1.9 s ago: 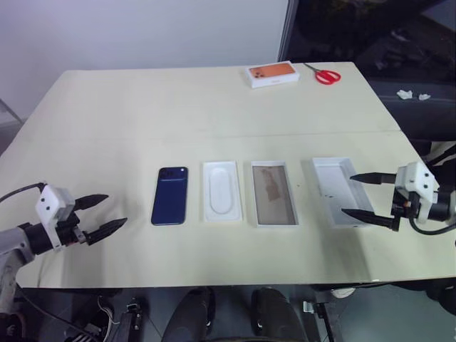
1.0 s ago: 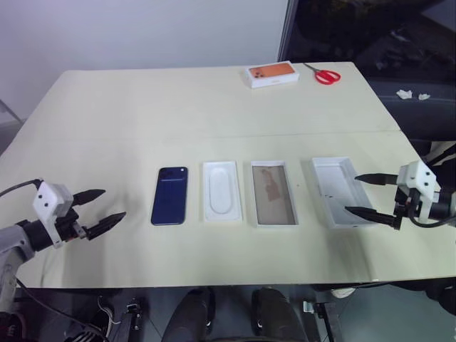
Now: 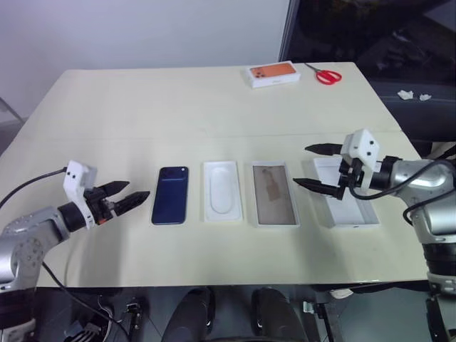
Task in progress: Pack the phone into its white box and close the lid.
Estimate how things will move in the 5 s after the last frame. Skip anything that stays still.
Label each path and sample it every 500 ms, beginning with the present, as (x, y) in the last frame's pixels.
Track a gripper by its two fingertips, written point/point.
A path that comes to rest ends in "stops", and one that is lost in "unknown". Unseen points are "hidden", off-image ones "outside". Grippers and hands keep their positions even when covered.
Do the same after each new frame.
white insert tray: (222, 191) (224, 190) (224, 190) (233, 189) (223, 180) (207, 168) (210, 157) (217, 159) (230, 171) (241, 180) (241, 181)
white box base with brown interior: (274, 194) (278, 194) (278, 194) (278, 194) (278, 194) (274, 192) (254, 181) (243, 180) (242, 182) stops
left gripper: (130, 182)/(150, 192) (181, 188)/(187, 192) (218, 188)/(217, 193) (226, 189)/(225, 193) (211, 182)/(209, 185) (195, 170)/(194, 173) (198, 161)/(196, 164) (204, 159)/(203, 162) (217, 165)/(216, 169) (227, 170)/(226, 174) (201, 166)/(199, 170)
right gripper: (304, 148)/(292, 180) (286, 157)/(277, 189) (286, 159)/(278, 191) (286, 159)/(277, 191) (280, 176)/(275, 211) (268, 202)/(269, 234) (248, 206)/(248, 219) (245, 200)/(243, 211) (263, 184)/(259, 205) (274, 167)/(268, 197) (236, 172)/(234, 180)

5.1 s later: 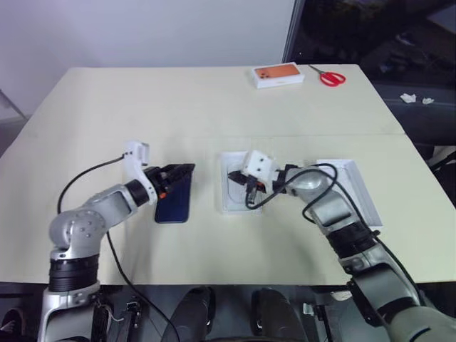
dark blue phone: (170, 195) (170, 195) (170, 195) (170, 195) (173, 195) (175, 191) (176, 193) (173, 192) (171, 189) stops
left gripper: (195, 165)/(193, 170) (170, 169)/(167, 173) (144, 184)/(141, 188) (154, 186)/(153, 191) (168, 188)/(167, 193) (181, 192)/(179, 196) (181, 196)/(179, 200) (180, 194)/(178, 197) (179, 189)/(177, 192) stops
right gripper: (228, 174)/(227, 177) (227, 182)/(227, 184) (197, 175)/(196, 177) (190, 184)/(190, 186) (187, 190)/(187, 192) (189, 189)/(189, 192) (189, 184)/(189, 187) (198, 182)/(197, 192) (221, 193)/(220, 213) (238, 202)/(240, 222) (232, 202)/(233, 214)

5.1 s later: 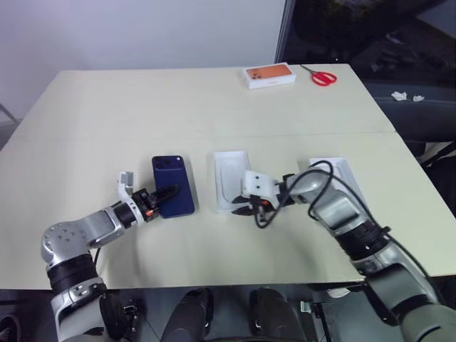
dark blue phone: (173, 186) (167, 171) (202, 163) (216, 173) (218, 175) (219, 178) (219, 178) (222, 178) (228, 180) (248, 184) (256, 185)
white insert tray: (233, 180) (220, 177) (219, 177) (219, 177) (219, 177) (219, 177) (220, 178) (222, 178) (228, 180) (248, 184) (256, 185)
white box base with brown interior: (233, 182) (220, 179) (219, 180) (219, 180) (219, 180) (219, 180) (220, 180) (222, 180) (228, 181) (248, 185) (257, 187)
left gripper: (180, 187)/(178, 190) (175, 172)/(173, 175) (209, 167)/(207, 171) (228, 168)/(225, 172) (224, 166)/(221, 171) (211, 168)/(208, 172) (194, 167)/(192, 171) (195, 177)/(194, 180) (210, 179)/(209, 182) (229, 182)/(228, 185) (238, 186)/(237, 188)
right gripper: (231, 202)/(232, 212) (215, 195)/(211, 224) (244, 161)/(237, 189) (249, 158)/(239, 185) (243, 159)/(235, 186) (240, 159)/(232, 187) (242, 167)/(236, 185) (244, 181)/(243, 183) (250, 181)/(249, 183) (269, 181)/(267, 183) (276, 177)/(275, 180)

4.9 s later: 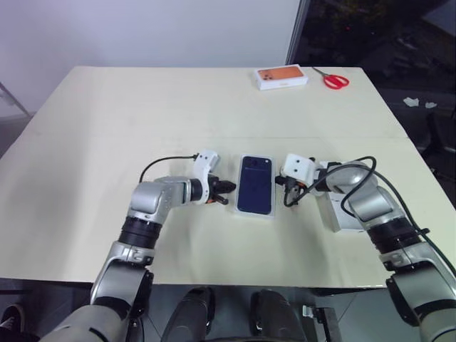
dark blue phone: (255, 185) (256, 185) (254, 185) (254, 185) (254, 185) (254, 185) (252, 185) (246, 184) stops
white insert tray: (255, 185) (256, 185) (254, 185) (254, 185) (254, 185) (254, 185) (252, 185) stops
white box base with brown interior: (256, 187) (256, 186) (255, 186) (255, 186) (255, 186) (254, 186) (253, 186) (247, 185) stops
white box lid with blue phone picture: (349, 196) (347, 195) (345, 193) (345, 193) (345, 193) (319, 176) (255, 129) (221, 127) (208, 164) (219, 179) (237, 185)
left gripper: (237, 185)/(235, 187) (218, 177)/(222, 181) (193, 165)/(203, 171) (179, 179)/(191, 203) (175, 175)/(187, 203) (174, 169)/(187, 195) (169, 158)/(184, 182) (168, 156)/(186, 176) (171, 158)/(189, 176) (190, 169)/(198, 179) (213, 179)/(214, 181)
right gripper: (276, 178)/(274, 180) (284, 173)/(281, 180) (295, 168)/(289, 180) (316, 170)/(304, 194) (322, 182)/(309, 209) (299, 169)/(292, 186) (247, 139)/(242, 137) (219, 138)/(213, 132) (208, 170)/(201, 164) (219, 165)/(214, 160) (239, 145)/(235, 140)

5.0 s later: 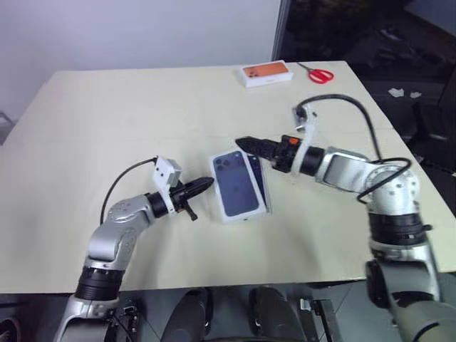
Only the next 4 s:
white box lid with blue phone picture: (237, 185) (241, 186) (241, 186) (247, 181) (254, 179) (258, 181) (257, 182) (255, 185) (254, 185)
left gripper: (213, 179)/(214, 181) (204, 191)/(204, 193) (219, 194)/(220, 197) (225, 188)/(226, 190) (232, 181)/(232, 183) (234, 181)/(235, 183) (246, 147)/(247, 149) (243, 178)/(246, 182) (216, 181)/(228, 193)
right gripper: (239, 145)/(235, 140) (256, 170)/(254, 167) (265, 172)/(264, 170) (265, 170)/(264, 168) (274, 169)/(272, 167) (276, 174)/(275, 172) (274, 142)/(273, 140) (266, 174)/(263, 176) (268, 173)/(260, 188)

